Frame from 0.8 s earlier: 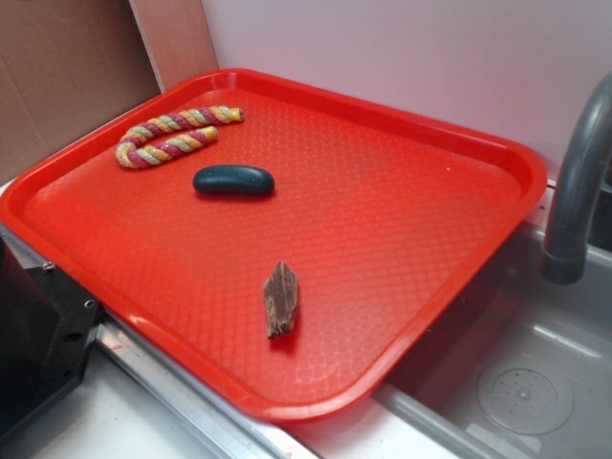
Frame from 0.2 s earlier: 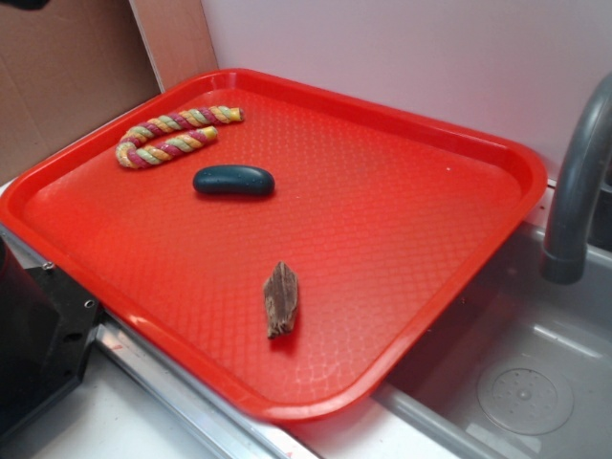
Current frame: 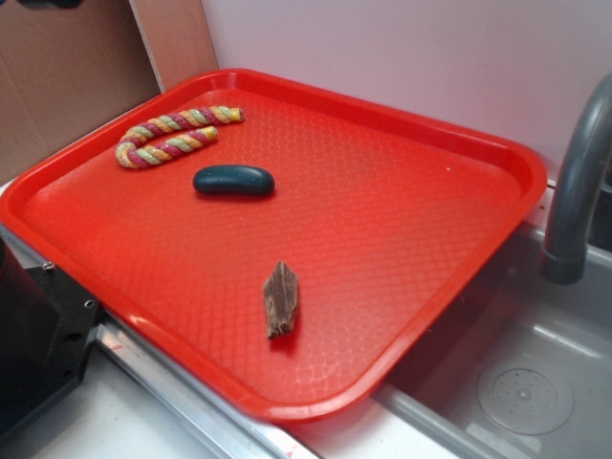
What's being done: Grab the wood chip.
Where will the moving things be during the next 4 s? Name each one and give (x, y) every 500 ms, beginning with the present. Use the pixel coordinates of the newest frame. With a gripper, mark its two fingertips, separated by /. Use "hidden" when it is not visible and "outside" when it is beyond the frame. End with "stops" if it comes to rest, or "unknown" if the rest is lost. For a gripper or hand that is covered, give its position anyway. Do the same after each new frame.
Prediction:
brown wood chip: (281, 300) (281, 300) (281, 300) (281, 300) (281, 300) (293, 300) (263, 235) (173, 81) (122, 13)
robot's right gripper: (5, 15)/(66, 11) (83, 95)/(183, 72) (177, 183)/(273, 158) (233, 280)/(325, 259) (257, 314)/(335, 297) (288, 321)/(332, 310) (245, 272)/(290, 265) (176, 97)/(219, 94) (139, 18)/(173, 13)

